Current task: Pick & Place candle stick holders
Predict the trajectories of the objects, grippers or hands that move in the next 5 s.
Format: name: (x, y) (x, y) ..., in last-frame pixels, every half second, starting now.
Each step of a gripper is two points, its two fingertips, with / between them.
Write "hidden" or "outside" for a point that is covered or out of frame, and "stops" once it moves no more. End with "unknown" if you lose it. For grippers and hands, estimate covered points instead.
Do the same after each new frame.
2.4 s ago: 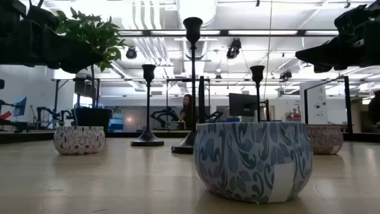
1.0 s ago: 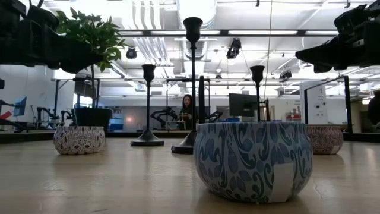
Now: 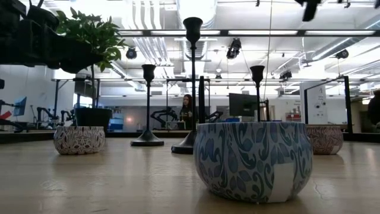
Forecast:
robot's right gripper: outside (250, 11)/(251, 14) (260, 19)/(263, 26) (265, 18)/(267, 24) (279, 36)/(280, 42) (282, 57)/(283, 61) (278, 90)/(279, 92) (274, 94)/(275, 95) (272, 90)/(273, 92) (272, 101)/(273, 102) (258, 105)/(262, 106)

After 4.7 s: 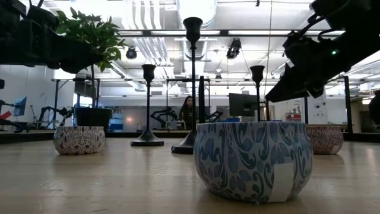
short black candlestick holder: (258, 105) (258, 105) (258, 104) (259, 103) (281, 59) (286, 55) (269, 61) (253, 67) (236, 73) (226, 82) (218, 93)
robot's right gripper: (265, 101)/(268, 102) (254, 103)/(258, 104) (251, 95)/(252, 96) (252, 93)/(252, 93) (279, 48)/(279, 48) (288, 53)/(289, 53) (266, 56)/(266, 56) (250, 62)/(250, 62) (231, 64)/(232, 64) (217, 74)/(217, 74) (214, 85)/(214, 85)

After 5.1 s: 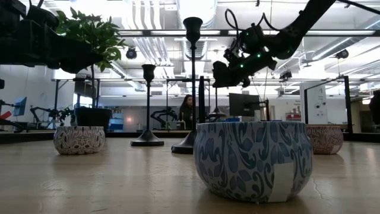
robot's right gripper: (213, 87)/(213, 87) (214, 89)/(214, 89) (212, 92)/(212, 92) (211, 92)/(211, 92) (211, 94)/(211, 94) (212, 95)/(212, 95) (211, 95)/(211, 95) (210, 94)/(212, 95) (211, 98)/(216, 99) (232, 91)/(238, 91) (263, 34)/(265, 43)

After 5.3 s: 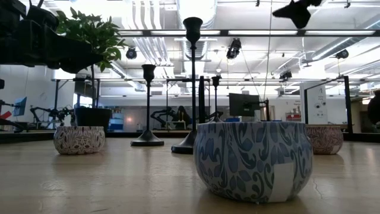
tall black candlestick holder: (194, 86) (194, 86) (194, 86) (194, 86) (194, 86) (194, 86) (195, 85) (213, 79) (241, 49) (240, 60) (236, 74)
robot's right gripper: outside/(271, 15) outside (243, 8)/(237, 28) (216, 52)/(213, 68) (197, 66)/(196, 81) (188, 54)/(188, 68) (187, 60)/(187, 60) (210, 54)/(210, 54) (242, 32)/(242, 32) (238, 51)/(238, 51) (232, 66)/(232, 66)

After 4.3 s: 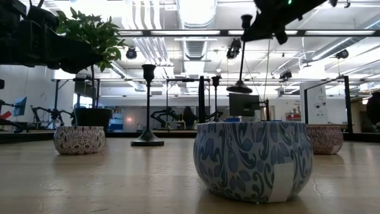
tall black candlestick holder: (242, 54) (236, 70) (237, 81) (237, 90) stops
robot's right gripper: (241, 42)/(241, 42) (233, 59)/(233, 59) (234, 73)/(234, 73) (235, 79)/(235, 79) (236, 82)/(236, 82) (233, 81)/(233, 81) (233, 82)/(233, 82) (234, 84)/(234, 84) (233, 83)/(237, 85) (260, 78)/(265, 80) (280, 54)/(284, 60)

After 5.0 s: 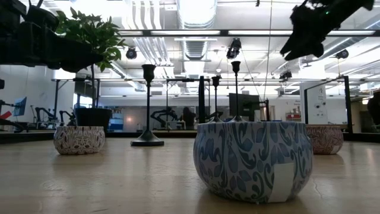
robot's left gripper: (104, 64)/(94, 56) (104, 67)/(97, 41) (104, 64)/(98, 31) (106, 56)/(102, 23) (127, 35)/(121, 4) (125, 33)/(118, 6) (121, 57)/(114, 40) (133, 81)/(131, 71) (145, 97)/(148, 92) (156, 105)/(160, 101) (158, 102)/(159, 101)
robot's right gripper: (280, 54)/(284, 60) (285, 44)/(286, 50) (284, 49)/(285, 51) (283, 48)/(285, 52) (287, 44)/(287, 52) outside/(285, 0) (283, 10)/(283, 10) (279, 17)/(279, 17) stops

